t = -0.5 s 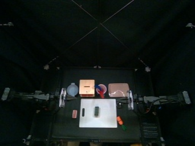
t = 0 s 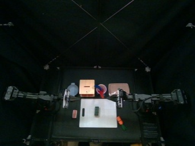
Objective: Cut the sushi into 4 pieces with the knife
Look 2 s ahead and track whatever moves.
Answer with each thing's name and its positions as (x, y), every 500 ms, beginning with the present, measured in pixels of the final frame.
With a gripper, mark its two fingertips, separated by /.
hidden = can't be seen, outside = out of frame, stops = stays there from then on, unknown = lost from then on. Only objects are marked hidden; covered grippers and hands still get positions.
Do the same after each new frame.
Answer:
robot's right gripper: (109, 98)/(109, 98) (102, 102)/(102, 94) (101, 100)/(101, 92) (102, 98)/(101, 91) (102, 96)/(102, 91)

